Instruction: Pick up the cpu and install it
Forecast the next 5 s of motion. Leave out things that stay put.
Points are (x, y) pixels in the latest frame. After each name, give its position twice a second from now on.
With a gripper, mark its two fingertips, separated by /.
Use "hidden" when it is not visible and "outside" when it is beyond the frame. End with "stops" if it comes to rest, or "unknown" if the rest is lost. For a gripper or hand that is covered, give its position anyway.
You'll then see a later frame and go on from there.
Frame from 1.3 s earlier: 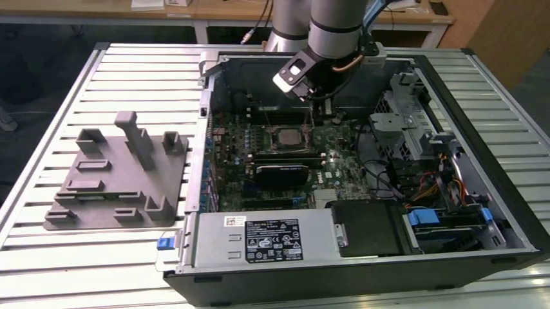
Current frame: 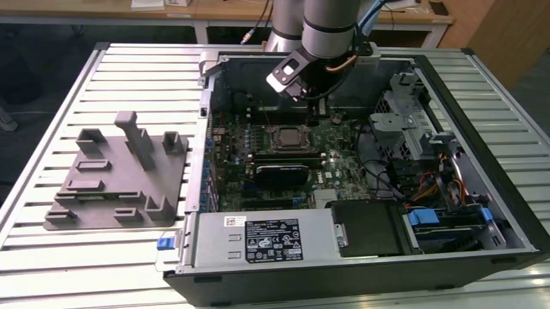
gripper: (310, 129)/(310, 129) (306, 129)/(306, 129) (305, 129)/(305, 129) (300, 130)/(300, 130) (298, 134)/(298, 133) (295, 136)/(295, 135) stops

